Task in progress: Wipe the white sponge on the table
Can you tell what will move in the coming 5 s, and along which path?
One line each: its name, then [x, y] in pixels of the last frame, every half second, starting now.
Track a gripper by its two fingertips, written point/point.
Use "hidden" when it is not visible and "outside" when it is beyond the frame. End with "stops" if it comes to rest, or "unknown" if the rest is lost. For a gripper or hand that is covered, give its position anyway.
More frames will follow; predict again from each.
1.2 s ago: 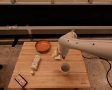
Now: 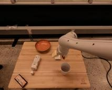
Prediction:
white sponge: [58, 56] [58, 56] [58, 56] [58, 56] [58, 56] [58, 56] [58, 56] [58, 56] [56, 56] [54, 56] [50, 59]
robot's right gripper: [52, 57]/[65, 56] [52, 57]/[65, 56] [52, 57]/[65, 56] [48, 53]/[59, 51] [49, 53]/[59, 51] [50, 54]/[60, 53] [50, 55]/[60, 53] [51, 55]/[61, 54] [54, 55]/[58, 55] [52, 54]/[53, 54] [49, 57]/[49, 57]

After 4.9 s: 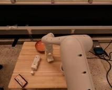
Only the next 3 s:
white sponge: [50, 58] [53, 59] [57, 58] [56, 56] [52, 56] [51, 58] [54, 59]
robot's right gripper: [49, 57]/[49, 56] [52, 58]/[53, 58] [56, 57]/[56, 57] [56, 54]/[56, 54] [50, 54]/[51, 54] [47, 58]/[50, 57] [49, 59]/[57, 57]

